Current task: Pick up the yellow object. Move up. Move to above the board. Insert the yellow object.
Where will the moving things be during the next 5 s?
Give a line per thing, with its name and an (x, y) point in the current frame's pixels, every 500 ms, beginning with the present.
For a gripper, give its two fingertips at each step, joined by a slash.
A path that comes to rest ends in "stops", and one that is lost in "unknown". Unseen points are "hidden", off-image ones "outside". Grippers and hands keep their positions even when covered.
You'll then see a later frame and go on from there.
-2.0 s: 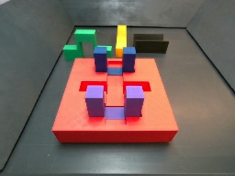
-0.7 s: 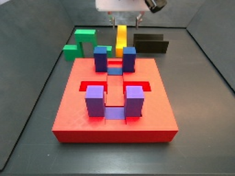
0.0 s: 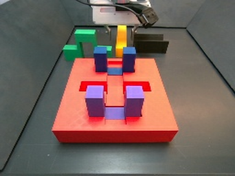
yellow bar: (122, 41) (122, 41) (122, 41) (119, 41) (116, 41) (117, 41) (117, 28) hidden hidden hidden hidden
gripper: (131, 39)/(111, 39) (130, 43)/(110, 43) (128, 44)/(109, 44) (123, 44)/(114, 44) (121, 44)/(112, 44) (122, 44)/(113, 44) (122, 34)/(113, 34) (123, 2)/(112, 2) outside outside outside

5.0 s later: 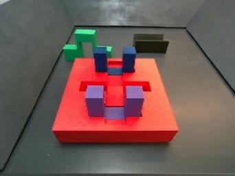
yellow bar: hidden hidden (129, 4) (124, 23) (122, 45) (120, 57) (118, 62) (115, 64) (113, 65) (112, 67) (114, 69)
gripper: outside outside outside (130, 27)/(110, 27) (130, 47)/(112, 47) (128, 58)/(110, 58) (126, 61)/(109, 61) (124, 62)/(106, 62) (123, 63)/(105, 63) (121, 65)/(104, 64) (123, 66)/(105, 66)

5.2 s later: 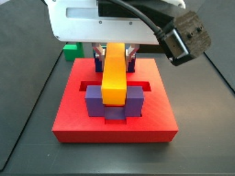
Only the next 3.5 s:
yellow bar: (115, 70) (115, 73) (114, 78) (115, 83) (115, 86) (115, 90) (116, 91) (117, 91)
gripper: (123, 68)/(106, 67) (123, 71)/(106, 71) (121, 76)/(105, 75) (122, 81)/(106, 80) (122, 86)/(107, 84) (122, 88)/(106, 87) (122, 88)/(107, 87) (123, 89)/(108, 88)

